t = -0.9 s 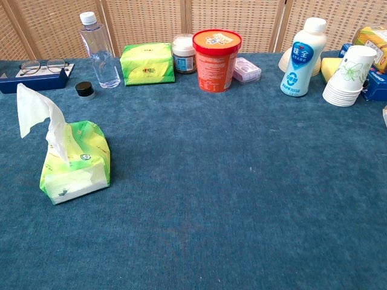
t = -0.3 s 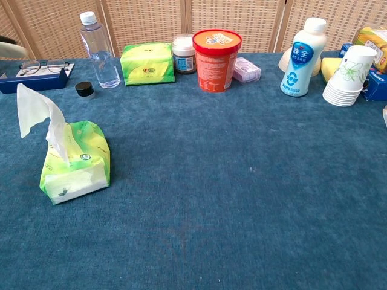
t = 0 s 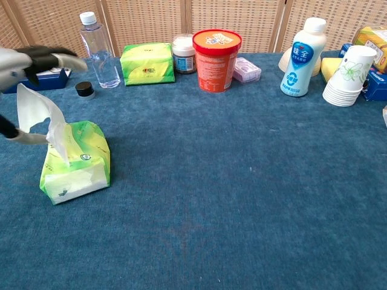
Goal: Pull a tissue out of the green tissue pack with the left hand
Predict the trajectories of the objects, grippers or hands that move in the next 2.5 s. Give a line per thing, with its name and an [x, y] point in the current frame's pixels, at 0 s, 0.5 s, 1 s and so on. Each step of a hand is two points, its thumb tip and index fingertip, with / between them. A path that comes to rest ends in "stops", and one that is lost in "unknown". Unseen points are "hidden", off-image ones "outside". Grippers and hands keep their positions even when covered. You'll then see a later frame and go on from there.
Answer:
white tissue: [44, 118] [28, 117] [11, 59] [5, 158] [5, 195] [7, 193]
left hand: [49, 140]/[86, 67] [48, 103]/[45, 92] outside outside outside outside

